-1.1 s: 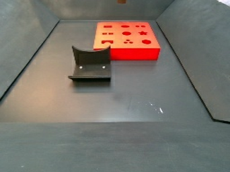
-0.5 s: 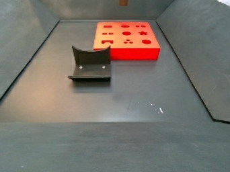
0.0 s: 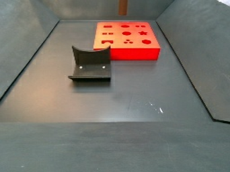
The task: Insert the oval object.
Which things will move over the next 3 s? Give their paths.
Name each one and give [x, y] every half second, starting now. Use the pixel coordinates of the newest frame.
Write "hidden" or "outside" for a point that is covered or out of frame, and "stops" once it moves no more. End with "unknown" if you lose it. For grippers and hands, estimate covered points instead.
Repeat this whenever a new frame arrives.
brown oval peg: [123, 8] [124, 11] [125, 13] [126, 14] [127, 14] [125, 14] [124, 14]

